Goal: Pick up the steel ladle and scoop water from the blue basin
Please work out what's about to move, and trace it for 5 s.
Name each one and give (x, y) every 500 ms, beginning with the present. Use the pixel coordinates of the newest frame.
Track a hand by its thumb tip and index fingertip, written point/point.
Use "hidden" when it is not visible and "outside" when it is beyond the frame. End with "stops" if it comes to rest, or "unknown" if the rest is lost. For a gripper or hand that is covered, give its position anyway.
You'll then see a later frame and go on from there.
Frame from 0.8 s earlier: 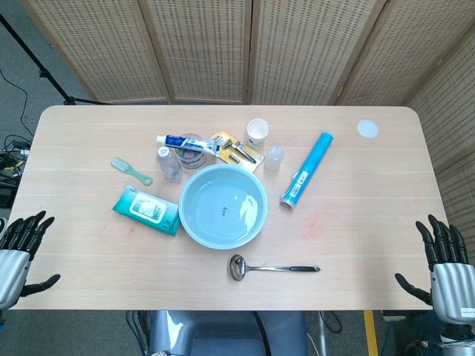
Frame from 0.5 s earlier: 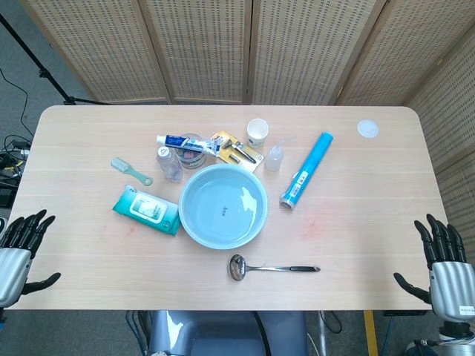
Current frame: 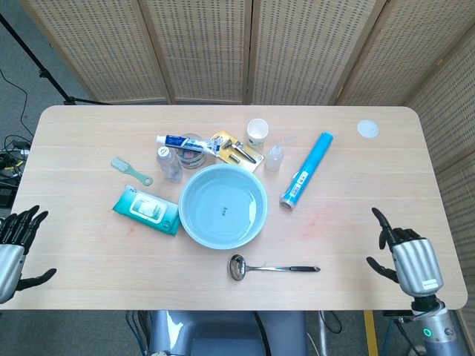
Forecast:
steel ladle with black handle: (269, 268) (269, 268) (269, 268) (269, 268) (269, 268) (269, 268) (268, 270) (267, 272) (269, 270) (274, 260) (266, 232)
right robot hand: (367, 258)/(373, 208) (328, 277)/(318, 234) (301, 281)/(294, 252) (298, 277)/(295, 255) (299, 274)/(297, 258) (297, 272)/(296, 260) (293, 271)/(291, 262) (293, 270)/(290, 262) (295, 267)/(294, 260) (303, 259)/(301, 252) (295, 230)/(293, 223)

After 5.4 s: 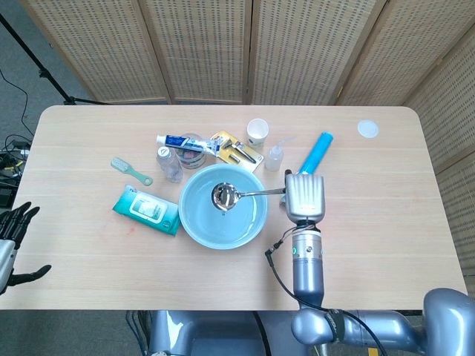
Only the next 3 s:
steel ladle with black handle: (263, 193) (266, 189) (264, 193) (256, 200) (253, 205) (252, 209) (254, 200)
right robot hand: (289, 193)/(287, 184) (285, 189)/(285, 180) (279, 191)/(279, 182) (270, 198)/(269, 188) (270, 203)/(269, 194) (276, 206)/(276, 198) (281, 198)/(281, 190)

